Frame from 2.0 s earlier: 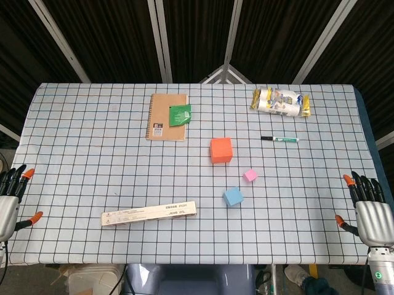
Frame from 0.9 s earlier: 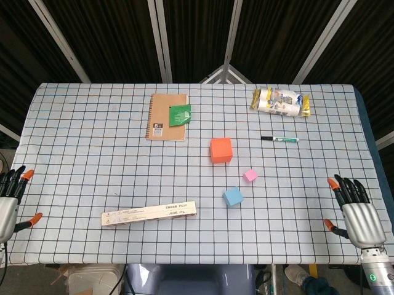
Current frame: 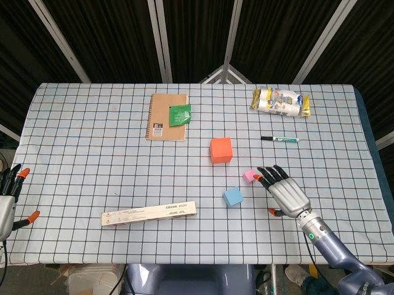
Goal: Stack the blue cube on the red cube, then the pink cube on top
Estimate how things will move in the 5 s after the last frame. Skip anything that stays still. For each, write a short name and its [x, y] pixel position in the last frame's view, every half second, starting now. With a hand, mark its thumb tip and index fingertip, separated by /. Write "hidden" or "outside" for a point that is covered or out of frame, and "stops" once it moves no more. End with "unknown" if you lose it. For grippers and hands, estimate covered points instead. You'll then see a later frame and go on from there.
blue cube: [233, 197] [233, 197] [233, 197] [233, 197] [233, 198] [233, 199] [241, 189] [249, 167] [236, 154] [223, 148] [223, 144]
left robot hand: [39, 211]/[29, 168] [37, 210]/[26, 167] [36, 210]/[24, 167] [33, 209]/[20, 166] [33, 209]/[19, 166] [33, 210]/[19, 166] [33, 210]/[20, 167] [33, 210]/[20, 167] [33, 210]/[19, 166] [31, 208]/[16, 165] [29, 207]/[13, 164]
right robot hand: [269, 210]/[254, 176] [258, 209]/[243, 179] [245, 210]/[232, 185] [237, 208]/[226, 186] [236, 208]/[226, 188] [235, 207]/[226, 190] [244, 197]/[236, 180] [250, 176]/[245, 157] [236, 163]/[232, 144] [223, 156]/[219, 138] [223, 151]/[220, 134]

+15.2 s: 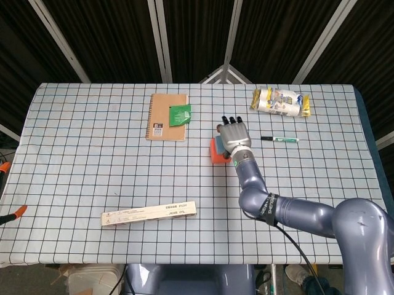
pink cube: hidden hidden [250, 176] [250, 176] [250, 176] [250, 176] [250, 176] [250, 176] [250, 177] [252, 171] [256, 155]
right robot hand: [224, 154]/[219, 131] [231, 156]/[222, 127] [258, 163]/[252, 133] [263, 178]/[256, 151] [258, 186]/[251, 163] [257, 187]/[248, 166] [252, 186]/[244, 171] [252, 184]/[245, 170] [252, 183]/[247, 171] [253, 178]/[249, 165] [256, 162]/[254, 149]

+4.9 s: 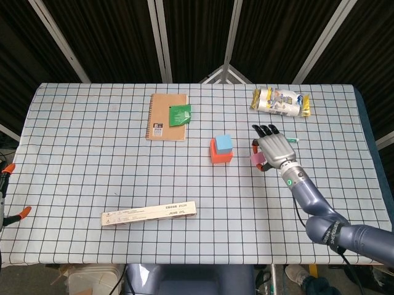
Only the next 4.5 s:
pink cube: [258, 159] [247, 145] [230, 139] [225, 138] stops
right robot hand: [258, 165]/[255, 152] [246, 152]/[245, 138] [229, 146]/[228, 132] [224, 145]/[223, 131] [224, 145]/[223, 131] [224, 146]/[223, 132] [224, 146]/[222, 133] [223, 146]/[220, 132] [225, 148]/[221, 130] [243, 152]/[238, 117]

